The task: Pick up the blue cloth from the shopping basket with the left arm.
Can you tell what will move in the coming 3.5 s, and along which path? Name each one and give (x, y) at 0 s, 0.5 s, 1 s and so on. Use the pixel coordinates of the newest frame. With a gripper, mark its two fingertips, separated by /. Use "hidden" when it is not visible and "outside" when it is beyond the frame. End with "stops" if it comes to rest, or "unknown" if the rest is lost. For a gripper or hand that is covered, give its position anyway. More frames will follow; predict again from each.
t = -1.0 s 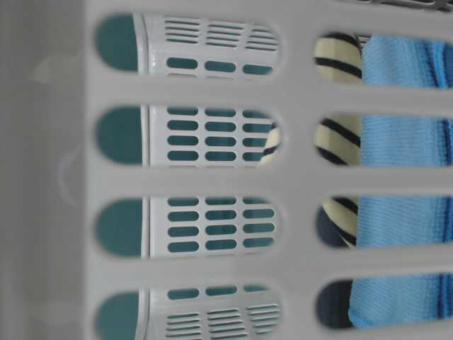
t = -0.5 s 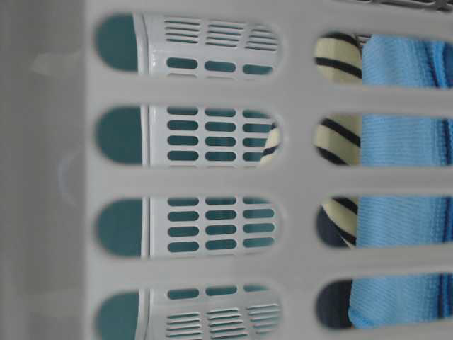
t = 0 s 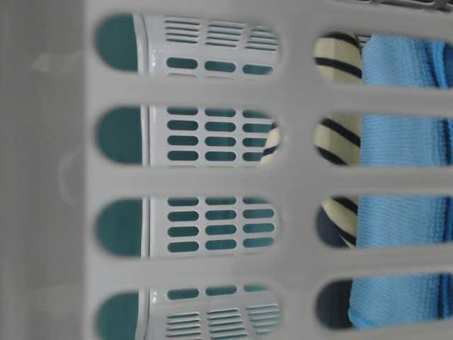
blue cloth: (406, 181) (406, 181) (408, 181) (409, 182) (335, 183) (103, 177) hidden hidden
black and white gripper: outside (277, 190)/(230, 186) (355, 190)/(317, 180) (446, 192)/(422, 179) (432, 190)/(414, 180) outside outside outside

